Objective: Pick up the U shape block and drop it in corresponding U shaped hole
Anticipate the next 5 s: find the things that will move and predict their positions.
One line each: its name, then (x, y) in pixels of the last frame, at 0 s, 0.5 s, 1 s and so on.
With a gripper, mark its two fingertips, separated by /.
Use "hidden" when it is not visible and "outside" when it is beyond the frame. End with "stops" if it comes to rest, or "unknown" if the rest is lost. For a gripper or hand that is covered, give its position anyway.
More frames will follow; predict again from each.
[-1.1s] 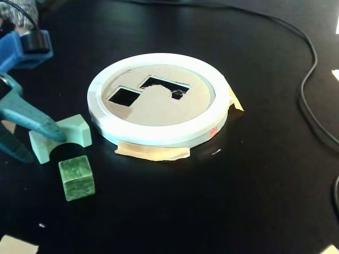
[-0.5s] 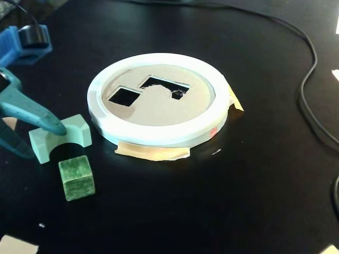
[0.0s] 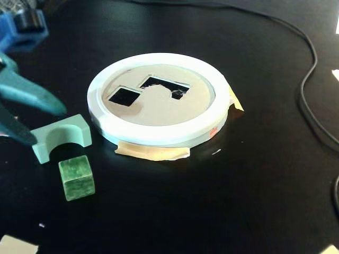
mint green U-shaped block: (60, 137) (60, 137) (60, 137) (60, 137) (60, 137) (60, 137) (58, 133) (54, 128) (56, 121) (69, 86) (99, 46)
gripper: (42, 144)/(73, 125) (42, 129)/(70, 107) (12, 103)/(30, 128) (11, 74)/(28, 102) (44, 91)/(64, 117) (48, 109)/(64, 134) (47, 118)/(61, 141) (49, 124)/(51, 128) (49, 125)/(49, 125) (69, 97)/(69, 97) (102, 41)/(102, 41)

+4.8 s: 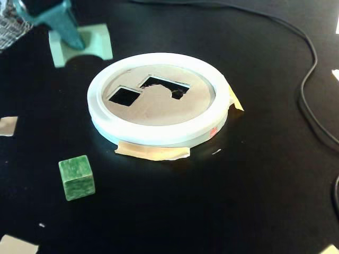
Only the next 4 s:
mint green U-shaped block: (81, 44) (126, 47) (155, 60) (165, 74) (165, 78) (164, 81) (164, 84) stops
gripper: (82, 43)/(82, 43) (137, 42)/(137, 42) (163, 66)/(163, 66) (168, 76)/(168, 76) (169, 78)/(169, 78) (167, 87)/(164, 98) (165, 55)/(166, 68) (120, 95)/(143, 96) (1, 65)/(19, 54)

